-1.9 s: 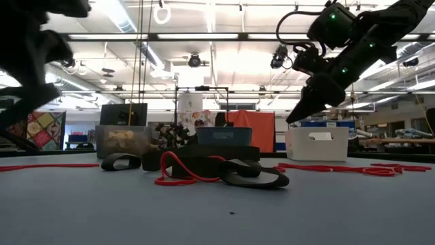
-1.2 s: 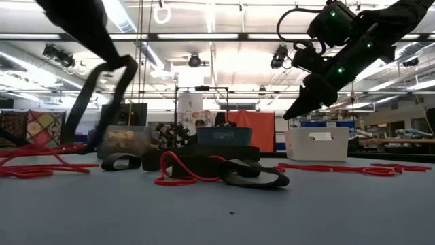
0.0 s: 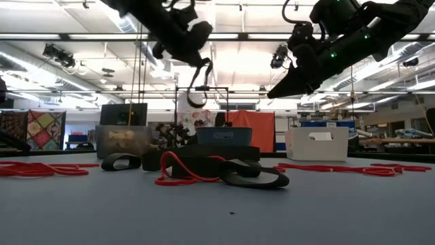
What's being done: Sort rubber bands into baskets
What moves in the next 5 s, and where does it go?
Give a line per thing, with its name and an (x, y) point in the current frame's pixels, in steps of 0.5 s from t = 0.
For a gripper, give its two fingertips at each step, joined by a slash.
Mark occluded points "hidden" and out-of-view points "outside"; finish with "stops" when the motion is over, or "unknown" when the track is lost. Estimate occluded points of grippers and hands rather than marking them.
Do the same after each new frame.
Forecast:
long black rubber band: (199, 84) (215, 109) (226, 112) hidden hidden hidden hidden hidden hidden hidden hidden
short black rubber band: (121, 162) (121, 162) (121, 162) (121, 162) (121, 162) (121, 162) (118, 162) (120, 155) (151, 128) (191, 110) (219, 98)
robot's left gripper: (203, 66)/(203, 66) (215, 90)/(216, 90) (215, 98)/(224, 95) (216, 97)/(225, 92) (189, 112)/(196, 108) (144, 138)/(153, 135) (114, 164)/(123, 163) (126, 163)/(127, 162) (159, 133)/(160, 133) (198, 114)/(199, 114) (228, 99)/(228, 99)
robot's right gripper: (268, 96)/(268, 96) (268, 95)/(268, 96) (269, 97)/(270, 98) (274, 105)/(274, 105) (280, 113)/(281, 114) (279, 112)/(280, 113) stops

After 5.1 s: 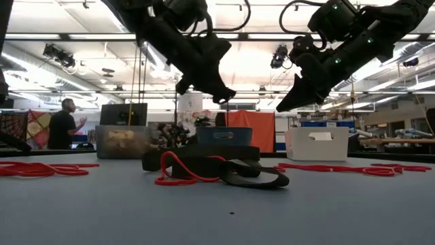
short black rubber band: (224, 96) (222, 104) (220, 112) (217, 120) hidden hidden hidden hidden hidden hidden hidden
robot's left gripper: (229, 98)/(229, 97) (223, 105)/(224, 104) (218, 121)/(222, 119) (217, 119)/(227, 115) (207, 86)/(215, 81) (146, 82)/(145, 72) (17, 80)/outside outside outside outside outside
robot's right gripper: (277, 110)/(278, 110) (277, 109)/(278, 110) (277, 110)/(278, 110) (280, 113)/(280, 113) (282, 116)/(283, 116) (284, 117)/(284, 118) (292, 123)/(293, 123) (295, 122)/(295, 123) stops

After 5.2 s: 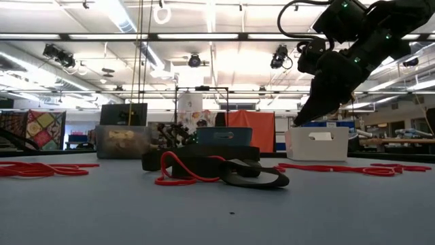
short wide black rubber band: hidden hidden (75, 157) (146, 131) (204, 108) (218, 110) hidden hidden hidden hidden hidden
robot's left gripper: outside outside (31, 159)/(30, 159) (157, 127)/(157, 127) (212, 104)/(213, 104) (219, 106)/(220, 106) (214, 114)/(225, 113) (216, 122)/(226, 119) (211, 111)/(217, 106) (205, 124)/(205, 120) (203, 125)/(202, 120)
robot's right gripper: (296, 123)/(296, 124) (296, 122)/(296, 123) (288, 114)/(289, 115) (275, 112)/(276, 113) (274, 139)/(274, 139) (281, 128)/(281, 129) (250, 121)/(253, 126) (226, 151)/(229, 151) (210, 160)/(213, 158) (213, 162)/(214, 161) (209, 119)/(210, 119)

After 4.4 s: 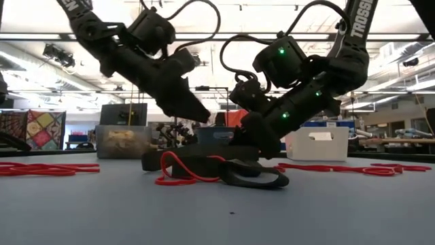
short black rubber band: hidden hidden hidden (206, 112) (211, 106) (215, 106) hidden hidden hidden hidden hidden
long black rubber band: (200, 157) (200, 157) (200, 157) (200, 157) (200, 157) (200, 157) (200, 157) (200, 157) (203, 150) (223, 134) (248, 123)
robot's left gripper: (207, 121)/(209, 117) (201, 128)/(199, 124) (211, 109)/(210, 106) (208, 113)/(208, 113) (219, 101)/(219, 101) (215, 111)/(215, 111) (215, 114)/(222, 110) (218, 119)/(226, 113) (234, 113)/(240, 106) (227, 105)/(229, 99) (234, 95)/(234, 88)
robot's right gripper: (214, 163)/(214, 162) (210, 129)/(211, 129) (213, 115)/(214, 115) (214, 113)/(214, 113) (233, 135)/(239, 130) (235, 143)/(241, 139) (231, 138)/(228, 136) (233, 146)/(229, 148) (230, 146)/(230, 146) (235, 103)/(235, 103) (246, 86)/(246, 86)

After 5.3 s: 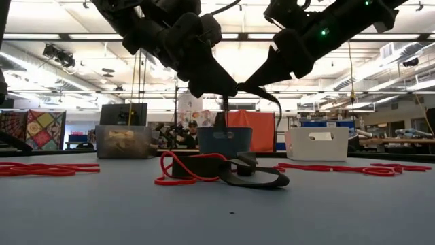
long black rubber band: (252, 121) (246, 115) (229, 103) (219, 106) (217, 107) (219, 116) hidden hidden hidden hidden hidden
short wide black rubber band: (246, 164) (246, 164) (246, 164) (246, 164) (246, 164) (246, 164) (246, 164) (246, 164) (246, 164) (241, 160) (232, 135)
robot's left gripper: (236, 93)/(235, 86) (239, 89)/(239, 81) (239, 89)/(239, 87) (238, 90)/(238, 90) (224, 92)/(224, 92) (229, 107)/(230, 107) (227, 111)/(235, 105) (233, 91)/(238, 84) (212, 97)/(212, 88) (213, 113)/(213, 106) (211, 124)/(211, 118)
robot's right gripper: (247, 86)/(247, 86) (246, 84)/(246, 84) (244, 79)/(244, 79) (248, 91)/(250, 90) (251, 101)/(255, 100) (252, 101)/(255, 100) (254, 103)/(256, 105) (248, 103)/(248, 111) (240, 139)/(241, 143) (243, 158)/(243, 161) (231, 128)/(232, 129)

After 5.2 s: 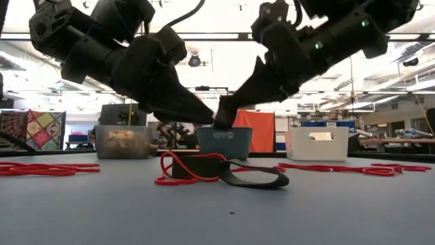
short wide black rubber band: (226, 112) (218, 97) (216, 99) (215, 105) hidden hidden hidden hidden hidden hidden hidden
robot's left gripper: (212, 122)/(212, 115) (219, 106)/(220, 101) (220, 113)/(220, 113) (219, 108)/(219, 108) (211, 119)/(219, 116) (220, 118)/(230, 111) (217, 126)/(224, 118) (207, 106)/(212, 96) (189, 94)/(188, 83) (205, 102)/(203, 92) (219, 104)/(216, 96)
robot's right gripper: (228, 105)/(228, 105) (220, 82)/(220, 82) (237, 110)/(242, 110) (251, 130)/(258, 130) (234, 123)/(241, 124) (219, 147)/(225, 149) (216, 153)/(220, 156) (215, 146)/(218, 151) (221, 162)/(222, 163) (222, 129)/(223, 129) (234, 105)/(234, 105)

